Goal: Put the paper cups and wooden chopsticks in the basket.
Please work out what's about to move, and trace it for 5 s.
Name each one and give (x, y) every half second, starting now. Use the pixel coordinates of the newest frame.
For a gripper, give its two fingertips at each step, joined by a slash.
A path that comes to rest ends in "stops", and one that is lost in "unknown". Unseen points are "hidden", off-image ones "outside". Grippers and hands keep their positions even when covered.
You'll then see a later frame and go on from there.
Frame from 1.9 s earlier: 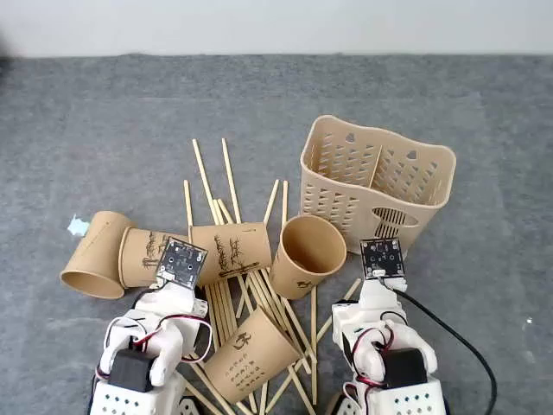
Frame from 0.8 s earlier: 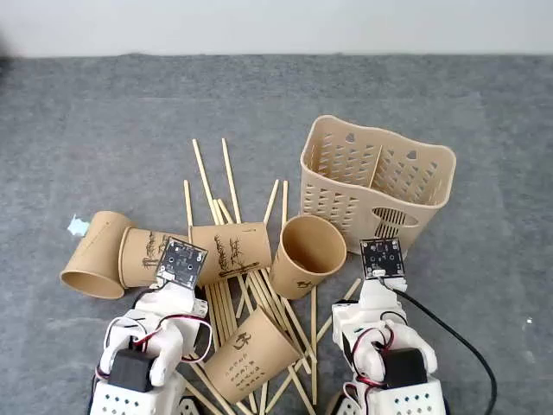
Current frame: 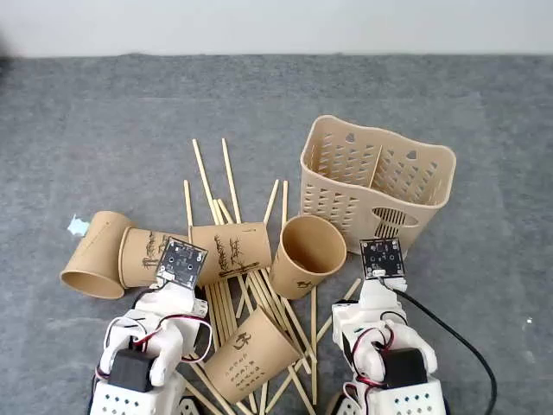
brown paper cup: (307, 258) (307, 258) (307, 257) (306, 257) (305, 258) (311, 251) (341, 218) (370, 184) (395, 159) (403, 168) (410, 177)
right gripper: (374, 291)/(365, 292) (374, 291)/(365, 292) (370, 284)/(362, 285) (352, 258)/(342, 264) (337, 252)/(316, 266) (323, 250)/(298, 271) (346, 225)/(328, 240) (369, 200)/(357, 210) (388, 180)/(381, 187) (393, 179)/(381, 191) (398, 179)/(382, 195)

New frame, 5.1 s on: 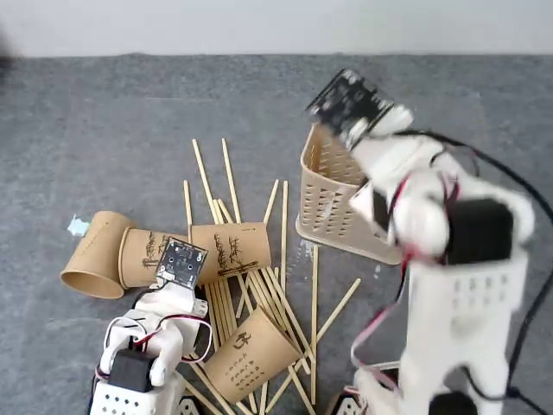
brown paper cup: (251, 356) (251, 356) (251, 356) (249, 357) (245, 360) (240, 363) (236, 364) (232, 365) (233, 357) (251, 315) (283, 266)
right gripper: (399, 179)/(382, 195) (357, 223)/(336, 242) (315, 267)/(291, 288) (287, 299)/(261, 321) (281, 310)/(255, 333) (275, 322)/(248, 344) (266, 335)/(245, 353) (258, 344)/(244, 357) (257, 348)/(249, 356) (284, 326)/(278, 334) (320, 283)/(314, 290)

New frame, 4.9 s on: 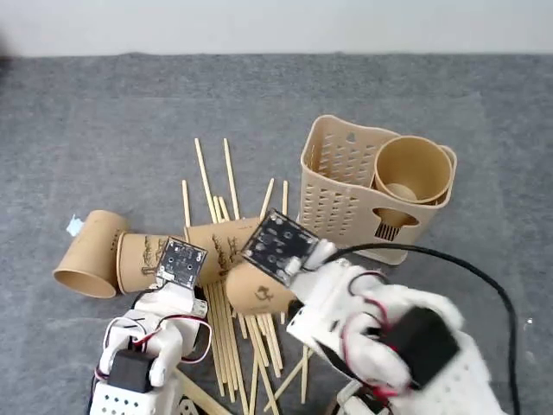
brown paper cup: (269, 284) (340, 194) (429, 149) (442, 145) (424, 161) (412, 173) stops
brown paper cup: (157, 262) (157, 262) (157, 262) (157, 262) (157, 262) (157, 262) (157, 262) (158, 263) (159, 270) (160, 280) (160, 283)
brown paper cup: (227, 248) (227, 248) (227, 248) (227, 248) (227, 248) (227, 248) (227, 248) (227, 249) (228, 255) (229, 262) (229, 264)
left gripper: (175, 294)/(166, 292) (175, 294)/(166, 292) (175, 294)/(166, 292) (175, 294)/(166, 292) (175, 294)/(166, 292) (175, 294)/(166, 292) (162, 291)/(153, 290) (109, 281)/(99, 283) (94, 284)/(83, 286) (79, 286)/(37, 272) (74, 291)/(32, 271)
right gripper: (308, 298)/(302, 305) (370, 224)/(363, 230) (442, 178)/(435, 183) (464, 162)/(457, 168) (439, 174)/(419, 194) (412, 201)/(379, 229) (399, 227)/(359, 252) (385, 232)/(344, 251) (336, 243)/(305, 266) (327, 246)/(297, 269) (327, 246)/(297, 269)

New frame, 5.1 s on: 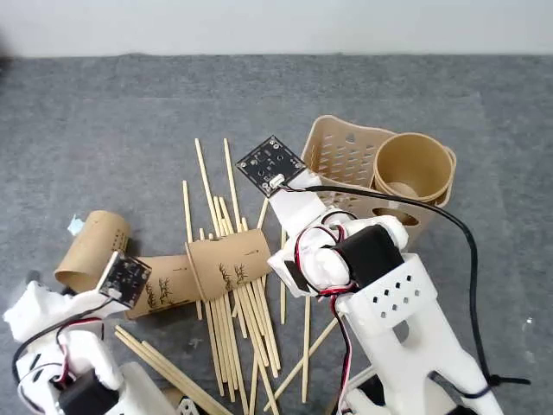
brown paper cup: (93, 255) (93, 255) (94, 255) (95, 248) (88, 224) (100, 183) (171, 145) (278, 151) (373, 191) (399, 182) (435, 167)
left gripper: (73, 292)/(34, 272) (79, 285)/(45, 263) (83, 276)/(57, 256) (81, 262)/(68, 253) (68, 239)/(63, 235) (79, 205)/(73, 202) (141, 175)/(134, 171) (235, 168)/(228, 162) (330, 188)/(324, 182) (368, 174)/(362, 168) (400, 177)/(367, 151)
right gripper: (327, 246)/(297, 269) (328, 247)/(298, 270) (328, 248)/(299, 271) (330, 245)/(297, 268) (371, 237)/(331, 254) (454, 245)/(412, 251) (507, 274)/(466, 270) (515, 291)/(479, 281) (519, 299)/(486, 287) stops

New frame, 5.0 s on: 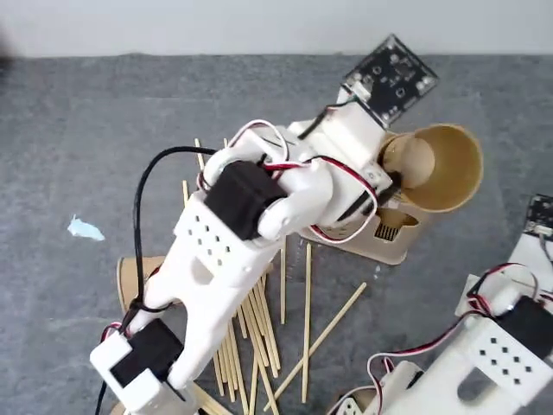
brown paper cup: (435, 167) (440, 162) (439, 162) (426, 163) (415, 168) stops
left gripper: (400, 177)/(367, 151) (411, 156)/(370, 134) (396, 120)/(356, 112) (406, 142)/(362, 125) (359, 138)/(316, 124) (259, 146)/(215, 139) (186, 196)/(144, 182) (161, 242)/(126, 216) (137, 289)/(108, 250) (140, 306)/(116, 265) (150, 315)/(131, 275)

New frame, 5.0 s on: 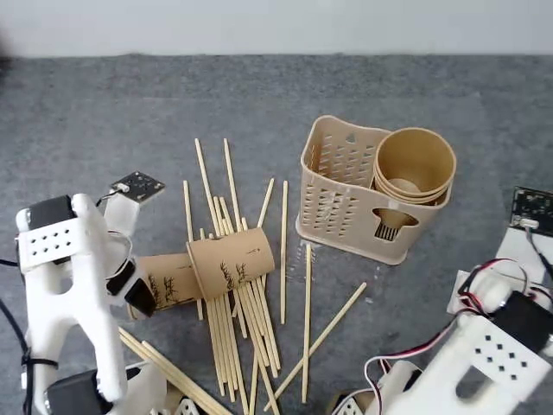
brown paper cup: (163, 282) (166, 278) (169, 274) (166, 245) (141, 174) (215, 115) (330, 105) (380, 123) (400, 137) stops
left gripper: (150, 315)/(131, 275) (146, 309)/(134, 281) (141, 302)/(136, 286) (132, 275)/(129, 265) (108, 207)/(106, 200) (172, 147)/(171, 139) (283, 138)/(285, 130) (341, 152)/(342, 143) (364, 166)/(362, 152) (355, 177)/(350, 151) (311, 150)/(288, 125)
right gripper: (510, 294)/(475, 284) (509, 294)/(475, 284) (509, 295)/(475, 284) (509, 295)/(474, 284) (509, 295)/(474, 284) (520, 307)/(485, 293) (526, 320)/(491, 306) (525, 324)/(491, 310) (521, 305)/(486, 293) (515, 255)/(479, 246) (526, 201)/(488, 195)

